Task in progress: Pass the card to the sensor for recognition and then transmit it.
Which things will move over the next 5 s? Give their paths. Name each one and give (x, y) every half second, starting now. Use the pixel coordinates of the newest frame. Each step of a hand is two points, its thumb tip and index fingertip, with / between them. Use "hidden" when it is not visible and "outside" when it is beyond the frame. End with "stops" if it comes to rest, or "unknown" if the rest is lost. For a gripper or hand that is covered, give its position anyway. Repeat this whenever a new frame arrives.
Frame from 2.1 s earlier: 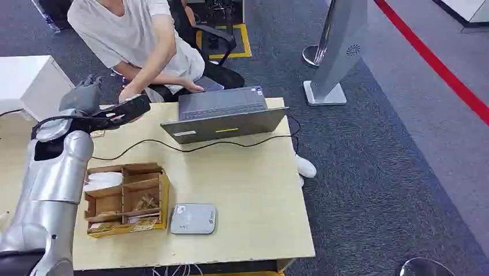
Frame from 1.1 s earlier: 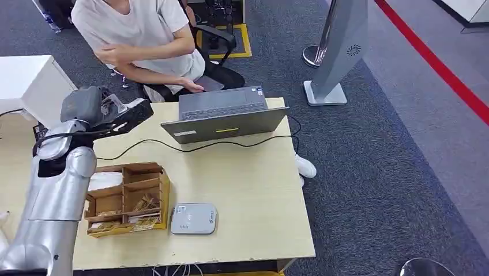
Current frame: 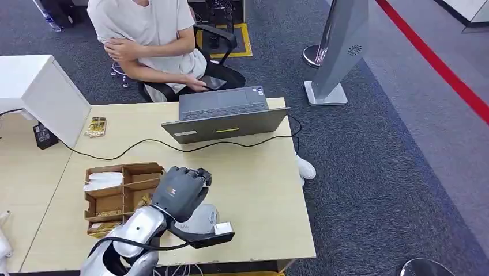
white card: hidden hidden (194, 196) (188, 201) (187, 201) hidden hidden hidden hidden hidden (201, 221)
robot hand: (206, 189)/(209, 179) (206, 194)/(210, 184) (197, 199)/(204, 188) (190, 203)/(197, 192) (193, 205)/(200, 194) (196, 206)/(203, 197) (192, 204)/(200, 195) (190, 204)/(197, 195) (191, 208)/(198, 198) (193, 212)/(199, 202) (202, 223)/(208, 213)
human hand on the left: (111, 40)/(104, 43) (110, 40)/(105, 46) (114, 47)/(106, 51) (106, 31)/(98, 37) (105, 34)/(97, 41) (106, 36)/(98, 44) stops

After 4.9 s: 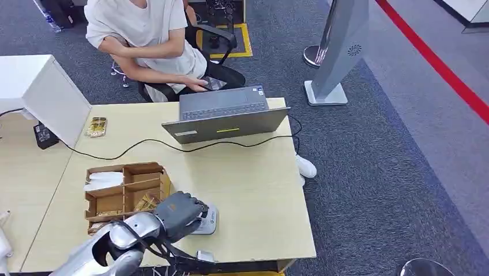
white card: (199, 219) (209, 229) hidden hidden (136, 75) hidden hidden hidden (127, 120) stops
robot hand: (200, 221)/(207, 211) (207, 231)/(213, 222) (205, 219)/(210, 209) (171, 146)/(172, 135) (137, 83)/(132, 71) (144, 103)/(137, 75) (151, 123)/(142, 78) (159, 154)/(151, 101) (166, 200)/(167, 151) (165, 230)/(171, 184) (163, 239)/(172, 193)
human hand on the left: (107, 38)/(99, 47) (109, 40)/(101, 49) (120, 56)/(115, 63) (132, 54)/(132, 73) (139, 52)/(141, 85) (132, 56)/(135, 80) (125, 59)/(128, 74) (124, 48)/(128, 55) (134, 15)/(136, 16) (138, 3)/(140, 0) (136, 4)/(139, 0)

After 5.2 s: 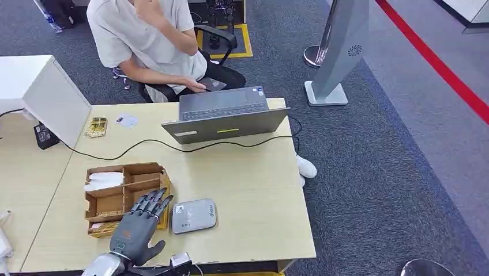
cardboard organizer box: (127, 200) (127, 200) (127, 200) (127, 200) (127, 200) (127, 200) (127, 200) (127, 200) (127, 200) (126, 207) (124, 217)
gold patterned card: (105, 227) (105, 227) (105, 227) (105, 227) (105, 227) (105, 227) (105, 227) (105, 227) (105, 227) (102, 236) (99, 248)
robot hand: (163, 242)/(173, 196) (163, 242)/(171, 196) (164, 241)/(171, 194) (163, 239)/(169, 193) (160, 240)/(166, 194) (160, 239)/(164, 193) (160, 238)/(163, 191) (158, 237)/(159, 191) (157, 233)/(155, 192) (155, 226)/(154, 202) (155, 222)/(154, 209)

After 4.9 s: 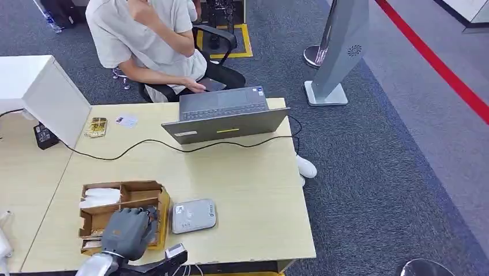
gold patterned card: (99, 248) (99, 248) (99, 248) (99, 248) (99, 248) (99, 248) (99, 248) hidden (100, 246) (103, 243) (106, 239)
robot hand: (155, 223)/(154, 210) (154, 218)/(153, 206) (154, 216)/(153, 201) (154, 223)/(154, 191) (154, 229)/(155, 184) (155, 234)/(155, 187) (144, 241)/(142, 193) (120, 250)/(112, 201) (108, 254)/(99, 204) (110, 255)/(101, 205) (111, 256)/(103, 206)
human hand on the left: (128, 3)/(132, 0) (127, 3)/(131, 0) (127, 5)/(130, 2) (129, 14)/(130, 10) (130, 30)/(129, 28) (125, 78)/(124, 83) (122, 103)/(119, 116) (108, 108)/(106, 124) (98, 130)/(92, 142) (124, 147)/(104, 157) (150, 164)/(117, 172)

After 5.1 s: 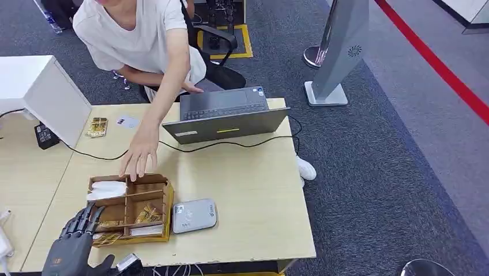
gold patterned card: (107, 239) (107, 239) (107, 239) (107, 239) (107, 239) (107, 236) (105, 228) (98, 195) (86, 144) (88, 112) (99, 99)
robot hand: (112, 256)/(103, 207) (112, 256)/(103, 207) (112, 256)/(102, 207) (110, 251)/(104, 215) (107, 246)/(107, 224) (105, 241)/(106, 227) (102, 232)/(103, 224) (97, 199)/(98, 192) (84, 147)/(84, 138) (92, 113)/(81, 83) (107, 106)/(82, 49)
human hand on the left: (155, 167)/(120, 175) (156, 168)/(120, 176) (157, 170)/(121, 176) (158, 170)/(121, 176) (158, 171)/(121, 176) (158, 171)/(121, 176) (157, 171)/(120, 176) (127, 151)/(116, 171) (102, 130)/(97, 145) (105, 113)/(97, 119) (108, 98)/(107, 102)

